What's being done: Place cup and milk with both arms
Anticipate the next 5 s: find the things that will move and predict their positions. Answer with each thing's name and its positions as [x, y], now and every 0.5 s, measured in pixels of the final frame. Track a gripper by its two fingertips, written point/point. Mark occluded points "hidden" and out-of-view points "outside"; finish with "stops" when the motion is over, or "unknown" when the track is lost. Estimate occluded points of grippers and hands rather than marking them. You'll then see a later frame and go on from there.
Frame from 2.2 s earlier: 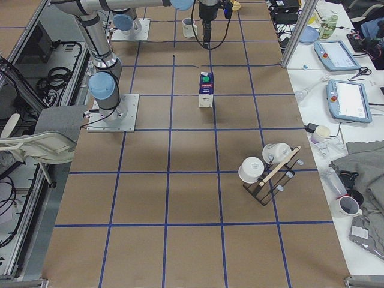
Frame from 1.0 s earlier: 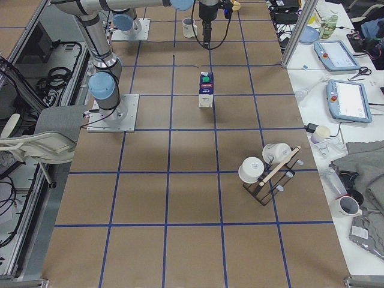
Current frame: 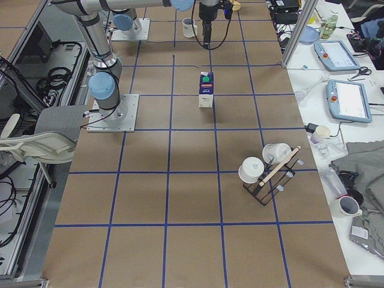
white cup: [190, 28] [190, 28] [190, 28] [190, 28] [190, 28] [190, 28] [190, 28] [190, 28] [190, 28] [190, 28] [199, 30]

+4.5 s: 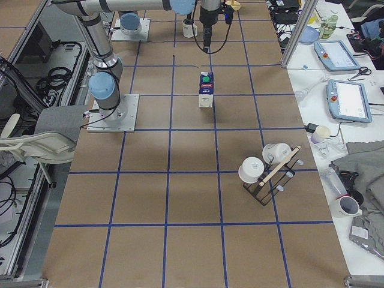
white cup: [190, 28] [199, 30] [208, 32] [216, 35] [209, 49] [207, 58] hidden hidden hidden [207, 58] [207, 58]
blue and white milk carton: [206, 90] [206, 90] [206, 90] [206, 90] [206, 90] [206, 90] [206, 90] [206, 90] [209, 88] [211, 83] [214, 69]
right gripper: [206, 52]/[206, 47] [206, 52]/[206, 47] [206, 53]/[206, 47] [206, 53]/[206, 48] [212, 61]/[212, 55] [217, 73]/[217, 67] [213, 77]/[213, 71] [209, 82]/[209, 76] [211, 79]/[211, 74] [214, 73]/[214, 70] [216, 59]/[216, 56]
left gripper: [193, 23]/[196, 23] [200, 25]/[201, 25] [207, 27]/[206, 27] [213, 29]/[210, 29] [210, 44]/[207, 43] [209, 51]/[207, 50] [211, 45]/[208, 43] [212, 38]/[209, 36] outside outside outside

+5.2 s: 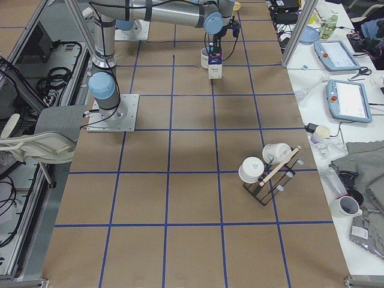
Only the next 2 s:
right gripper: [217, 52]/[217, 49] [214, 50]/[214, 47] [212, 49]/[212, 44] [209, 46]/[209, 42] [207, 42]/[207, 38]

